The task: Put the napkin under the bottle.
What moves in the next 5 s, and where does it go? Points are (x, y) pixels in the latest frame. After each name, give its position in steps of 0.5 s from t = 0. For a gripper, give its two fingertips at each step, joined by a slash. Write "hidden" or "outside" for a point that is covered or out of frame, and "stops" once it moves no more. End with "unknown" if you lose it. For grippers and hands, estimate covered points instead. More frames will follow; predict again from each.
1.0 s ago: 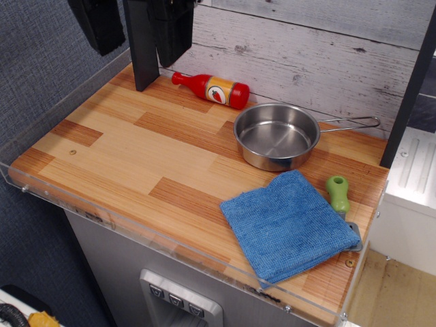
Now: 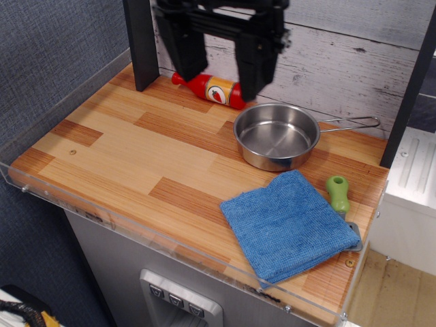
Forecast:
blue cloth napkin: (287, 227) (287, 227) (287, 227) (287, 227) (287, 227) (288, 227) (289, 226) (269, 215) (240, 202) (223, 188) (207, 172)
black robot gripper: (192, 78)/(251, 99) (206, 126)/(260, 149) (222, 157)/(272, 181) (241, 178)/(288, 202) (249, 194)/(294, 219) (263, 207)/(307, 233) (267, 208)/(311, 234) (248, 199)/(289, 224) (219, 183)/(258, 204) (201, 171)/(239, 192) (187, 159)/(223, 175)

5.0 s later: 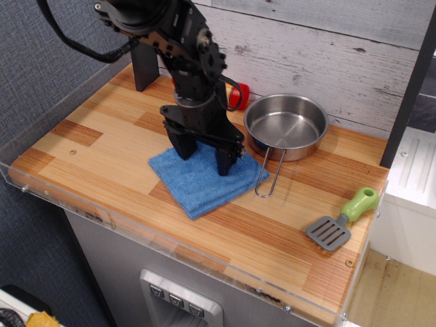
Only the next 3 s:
blue cloth napkin: (207, 172) (191, 157) (161, 146) (152, 147) (146, 147) stops
black robot gripper: (187, 159)/(223, 175) (170, 146)/(206, 159) (140, 137)/(176, 148) (128, 135)/(166, 144) (120, 127)/(159, 136) (121, 108)/(160, 117) (123, 77)/(163, 89)

